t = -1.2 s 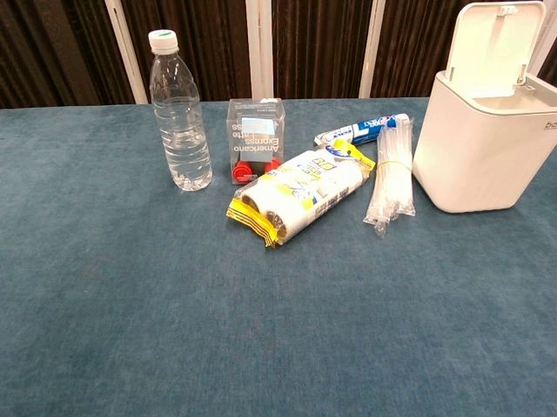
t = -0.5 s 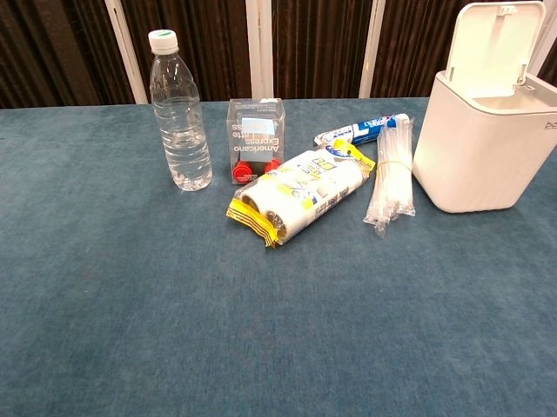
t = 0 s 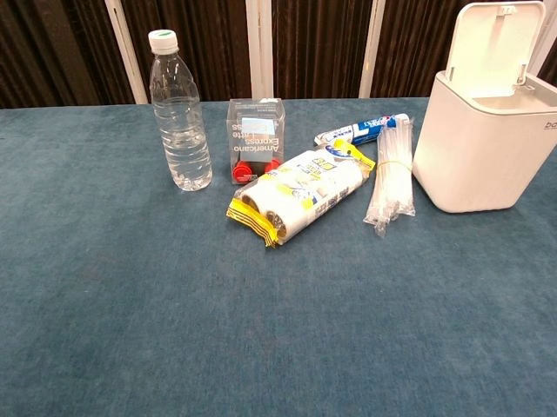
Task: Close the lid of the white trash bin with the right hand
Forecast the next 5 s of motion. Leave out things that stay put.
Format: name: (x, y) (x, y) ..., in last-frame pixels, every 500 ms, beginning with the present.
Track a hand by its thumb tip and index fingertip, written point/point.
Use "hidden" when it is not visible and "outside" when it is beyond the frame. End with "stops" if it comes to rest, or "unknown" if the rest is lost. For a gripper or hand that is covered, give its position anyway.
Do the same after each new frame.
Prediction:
white trash bin lid: (493, 49) (493, 49) (493, 49) (494, 49) (498, 49) (504, 55) (502, 68) (500, 80) (498, 89) stops
right black robot hand: outside outside outside (535, 7)/(547, 10) (535, 10)/(545, 19) (529, 29)/(550, 32) (526, 52)/(555, 52) (524, 74)/(555, 77) (514, 91)/(555, 96) (514, 97)/(555, 104) outside

